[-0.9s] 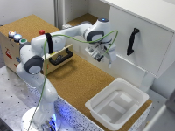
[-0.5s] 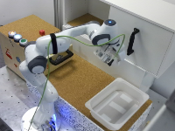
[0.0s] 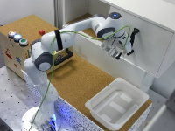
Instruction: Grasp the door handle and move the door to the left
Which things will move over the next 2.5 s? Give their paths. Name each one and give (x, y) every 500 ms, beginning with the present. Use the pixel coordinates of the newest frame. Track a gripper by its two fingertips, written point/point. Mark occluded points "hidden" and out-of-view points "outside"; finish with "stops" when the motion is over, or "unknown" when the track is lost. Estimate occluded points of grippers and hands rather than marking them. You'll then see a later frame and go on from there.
gripper: (124, 52)/(116, 47) (127, 50)/(118, 46) (127, 50)/(118, 45) (130, 48)/(121, 43) (133, 48)/(124, 43) (135, 47)/(126, 42)

